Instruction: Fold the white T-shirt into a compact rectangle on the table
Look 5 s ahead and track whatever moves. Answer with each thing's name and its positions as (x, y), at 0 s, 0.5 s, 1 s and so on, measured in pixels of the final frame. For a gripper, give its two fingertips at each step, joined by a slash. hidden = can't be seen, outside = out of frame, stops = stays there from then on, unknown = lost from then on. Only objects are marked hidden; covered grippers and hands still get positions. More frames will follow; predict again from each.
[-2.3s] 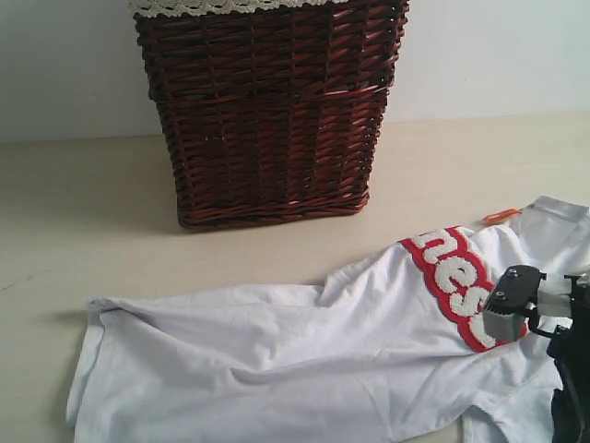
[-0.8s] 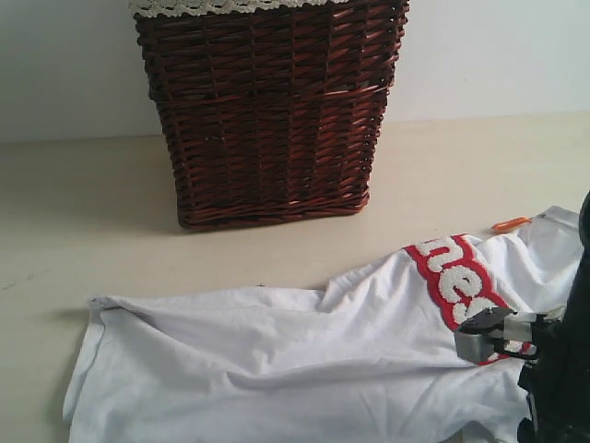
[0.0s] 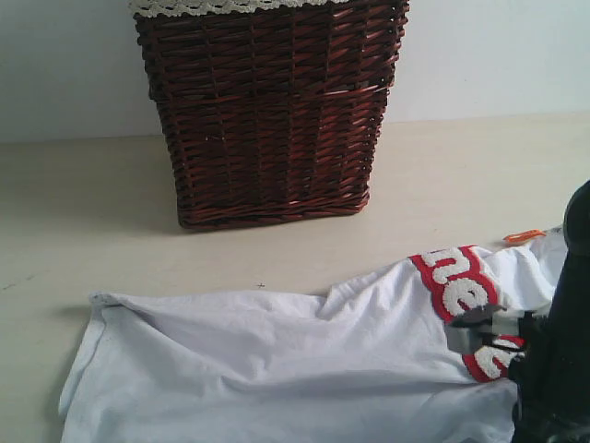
white T-shirt with red lettering: (341, 364) (341, 364) (341, 364) (341, 364) (340, 361) (334, 354) (334, 355) (334, 356) (334, 354) (321, 339) (312, 323)
robot's right gripper: outside (525, 404)/(523, 381) outside outside (542, 410)/(541, 407) (478, 329)/(480, 295) (416, 272)/(442, 244) (539, 434)/(539, 381) (498, 345)/(499, 340) (470, 244)/(478, 228) (452, 215)/(486, 189)

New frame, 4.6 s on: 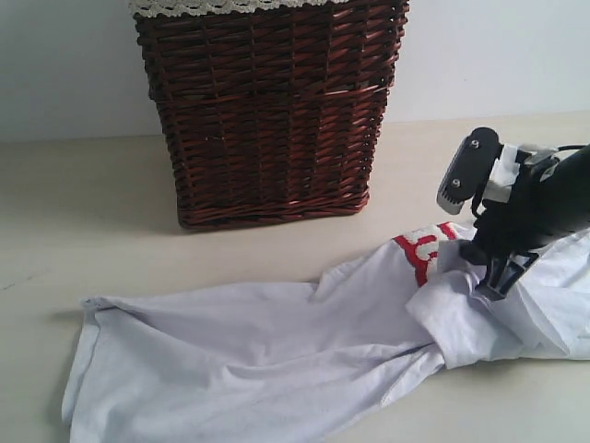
white T-shirt with red lettering: (318, 336) (312, 318) (314, 318) (316, 318) (317, 320) (318, 322) (315, 315) (315, 319) (316, 323) (317, 344) (318, 364)
robot's right gripper: (464, 260)/(479, 229) (454, 201)/(490, 176) (458, 238)/(488, 196) (471, 297)/(499, 256) (477, 272)/(479, 270) (491, 302)/(491, 300) (466, 185)/(472, 175) (455, 189)/(477, 169) (462, 260)/(462, 259) (460, 336)/(465, 325) (389, 304)/(397, 275)

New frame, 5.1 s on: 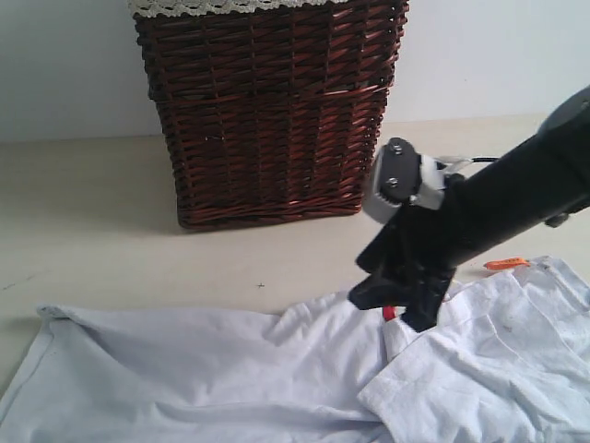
white T-shirt with red lettering: (318, 368) (318, 368) (318, 368) (318, 368) (318, 368) (318, 368) (313, 364) (300, 352) (303, 345) (309, 346) (320, 363)
robot's right gripper: (350, 305)/(356, 269) (166, 317)/(176, 301) (124, 322)/(133, 306) (140, 347)/(147, 331) (134, 296)/(134, 296) (124, 369)/(141, 327) (137, 337)/(138, 335) (168, 253)/(170, 251) (154, 257)/(179, 225) (179, 321)/(179, 320) (192, 374)/(192, 374)

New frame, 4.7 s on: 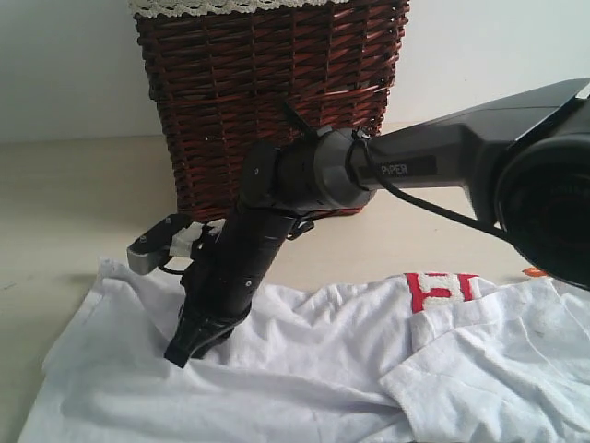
white T-shirt with red lettering: (315, 360) (323, 365) (324, 365) (324, 365) (324, 365) (322, 367) (305, 373) (373, 364) (445, 346) (424, 325) (347, 309)
robot's right gripper: (189, 364)/(189, 364) (188, 337)/(192, 328) (434, 203)/(462, 180) (559, 293)/outside outside (574, 322)/outside (541, 372)/(548, 372) (585, 364)/(588, 363) outside outside (382, 166)/(387, 169)

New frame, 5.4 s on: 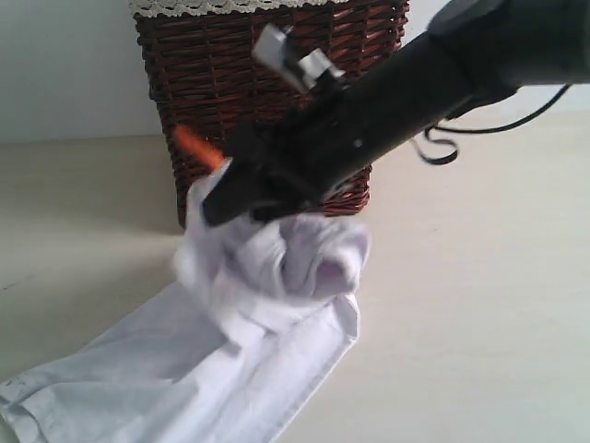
white T-shirt with red lettering: (223, 332) (219, 342) (215, 351) (248, 356) (305, 358) (362, 360) (373, 360) (375, 360) (383, 360) stops
robot's right gripper: (196, 221)/(234, 226) (215, 259)/(254, 231) (313, 300)/(326, 279) (401, 320)/(401, 319) (523, 345)/(523, 344) (373, 246)/(391, 219) (285, 401)/(293, 337) (301, 391)/(303, 377) (314, 406)/(317, 367) (340, 423)/(341, 359) (350, 407)/(350, 402)

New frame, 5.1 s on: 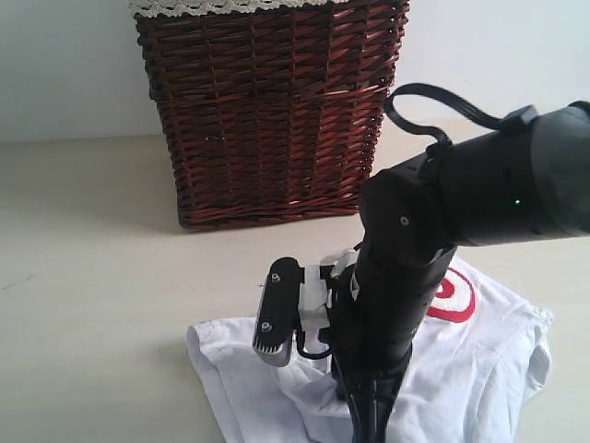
white T-shirt with red lettering: (381, 362) (360, 353) (269, 362) (270, 365) (270, 365) (316, 359) (362, 353) (399, 349) (396, 348) (394, 347) (378, 345)
robot's right gripper: (346, 397)/(346, 392) (300, 358)/(301, 353) (193, 310)/(199, 302) (170, 356)/(195, 296) (175, 410)/(182, 350) (252, 357)/(253, 351) (318, 291)/(319, 286) (321, 339)/(323, 331) (318, 340)/(321, 331) (310, 308)/(312, 303) (267, 248)/(269, 245)

